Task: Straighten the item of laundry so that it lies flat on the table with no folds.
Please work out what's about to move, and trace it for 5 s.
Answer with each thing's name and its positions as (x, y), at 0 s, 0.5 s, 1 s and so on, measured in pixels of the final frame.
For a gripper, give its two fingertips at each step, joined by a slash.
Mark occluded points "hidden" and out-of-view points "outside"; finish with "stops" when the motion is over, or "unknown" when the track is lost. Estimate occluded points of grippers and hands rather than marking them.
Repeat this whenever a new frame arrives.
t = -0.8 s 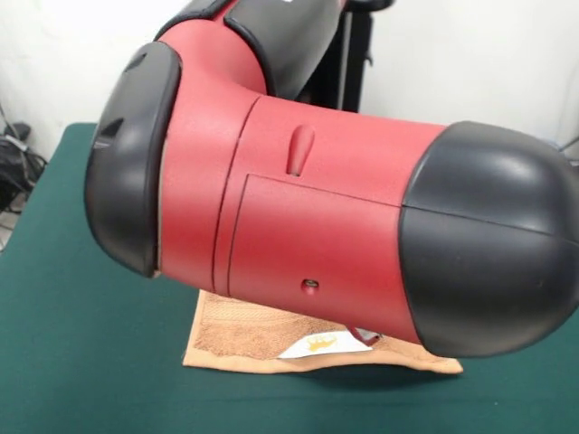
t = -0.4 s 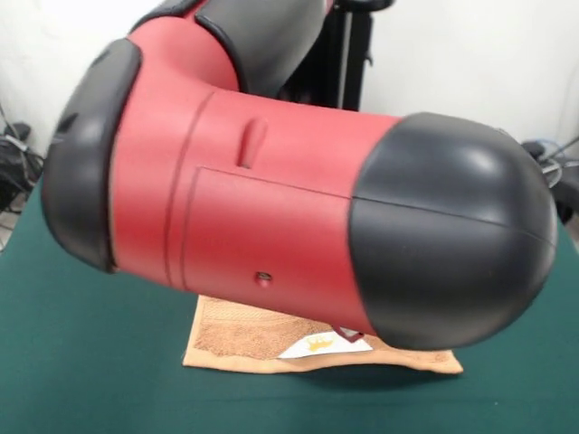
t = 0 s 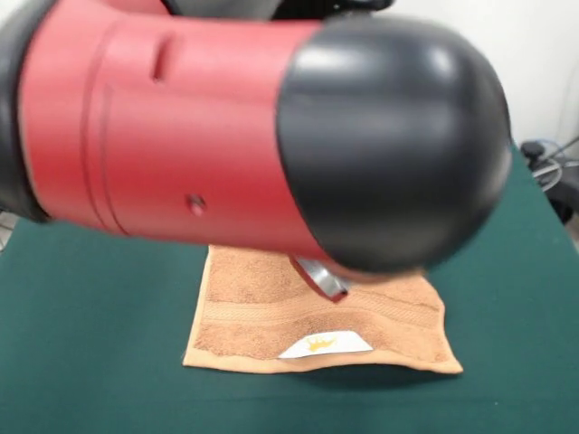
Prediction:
gripper: (381, 239)/(346, 272) (355, 168)/(323, 206) (318, 71)/(286, 108) (305, 33)/(269, 65) (306, 32)/(272, 62) outside/(239, 17) outside outside outside outside outside

